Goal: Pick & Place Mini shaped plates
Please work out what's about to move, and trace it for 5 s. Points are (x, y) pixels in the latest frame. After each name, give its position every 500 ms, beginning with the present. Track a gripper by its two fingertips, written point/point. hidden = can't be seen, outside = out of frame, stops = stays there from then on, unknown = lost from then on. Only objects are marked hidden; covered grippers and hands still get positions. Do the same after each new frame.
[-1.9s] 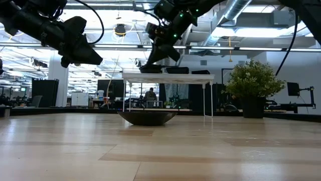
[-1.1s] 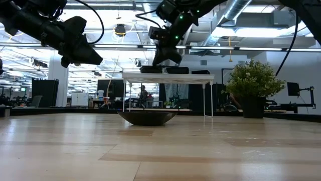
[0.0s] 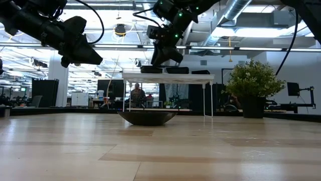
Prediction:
small black oval plate: (151, 69) (151, 69) (151, 68) (152, 66) (153, 65) (154, 58) (156, 49) (154, 51) (154, 62) (152, 65) (151, 65)
robot's left gripper: (99, 82)/(101, 80) (99, 82)/(101, 80) (99, 82)/(101, 80) (99, 82)/(101, 80) (99, 82)/(101, 80) (103, 82)/(105, 81) (114, 82)/(115, 80) (116, 78)/(118, 75) (117, 75)/(119, 73) stops
robot's right gripper: (153, 66)/(152, 64) (154, 67)/(152, 65) (153, 67)/(153, 67) (153, 65)/(153, 65) (155, 65)/(155, 65) (162, 36)/(162, 36) (165, 48)/(165, 48) (164, 52)/(164, 52) (163, 66)/(163, 66) stops

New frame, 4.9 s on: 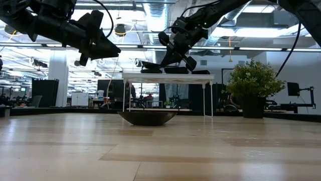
robot's left gripper: (117, 75)/(119, 72) (117, 75)/(119, 72) (117, 75)/(119, 72) (117, 75)/(119, 72) (117, 75)/(119, 72) (118, 77)/(119, 75) (127, 97)/(129, 96) (138, 88)/(138, 85) (138, 89)/(138, 87) (130, 106)/(130, 104) (131, 101)/(132, 100)
robot's right gripper: (161, 66)/(161, 66) (159, 64)/(159, 64) (159, 65)/(159, 65) (159, 65)/(159, 65) (160, 66)/(158, 64) (157, 61)/(155, 59) (151, 52)/(151, 52) (168, 42)/(168, 42) (173, 48)/(173, 48) (146, 38)/(146, 38) (153, 22)/(153, 22)

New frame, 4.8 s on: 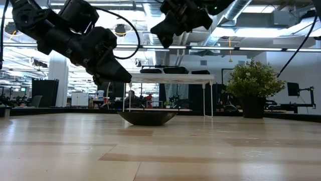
robot's left gripper: (129, 106)/(130, 104) (132, 97)/(134, 96) (134, 93)/(135, 91) (134, 92)/(135, 90) (135, 92)/(135, 90) (143, 88)/(142, 85) (142, 128)/(143, 127) (122, 135)/(122, 134) (122, 135)/(122, 132) (123, 139)/(124, 136) (124, 141)/(125, 138)
robot's right gripper: (151, 31)/(151, 31) (160, 28)/(160, 28) (180, 18)/(180, 18) (144, 47)/(144, 47) (194, 21)/(194, 21) (224, 44)/(224, 44) stops

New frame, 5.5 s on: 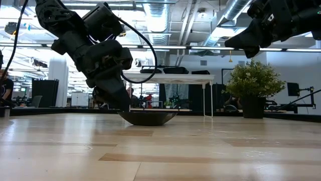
shallow black pointed plate: (147, 118) (147, 119) (146, 119) (142, 119) (148, 68) (145, 31) (144, 39) (148, 53) (148, 60) stops
robot's left gripper: (127, 138)/(128, 135) (127, 149)/(128, 146) (125, 149)/(126, 146) (124, 147)/(124, 147) (141, 111)/(141, 111) (126, 34)/(126, 34) (134, 53)/(134, 53) (139, 67)/(139, 67) (141, 76)/(141, 76) (141, 75)/(141, 75) (138, 67)/(138, 67)

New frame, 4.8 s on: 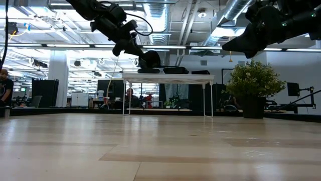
shallow black pointed plate: (149, 60) (145, 62) (141, 64) (136, 71) (130, 95) (133, 113) (133, 113) (133, 113) (132, 112) (132, 104) (142, 77)
robot's left gripper: (141, 74)/(141, 74) (135, 71)/(135, 71) (137, 69)/(137, 70) (139, 67)/(138, 68) (126, 74)/(126, 74) (128, 100)/(127, 100) (125, 114)/(123, 116) (126, 125)/(124, 127) (125, 129)/(123, 133) (122, 135)/(121, 136) (132, 101)/(132, 101)

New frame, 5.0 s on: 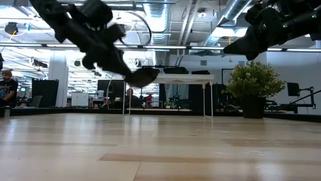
shallow black pointed plate: (142, 77) (141, 41) (141, 38) (146, 52) (145, 58) (147, 56) (148, 58) (149, 61) (149, 64) (149, 67) (149, 70)
robot's left gripper: (132, 101)/(132, 101) (129, 67)/(129, 67) (130, 62)/(130, 62) (134, 76)/(134, 76) (133, 80)/(132, 81) (134, 77)/(134, 78) (134, 78)/(134, 78) (135, 76)/(135, 77) (136, 79)/(135, 82) (138, 82)/(136, 85) (135, 81)/(134, 84)
robot's right gripper: (224, 50)/(224, 50) (224, 50)/(224, 50) (224, 51)/(224, 51) (223, 55)/(223, 55) stops

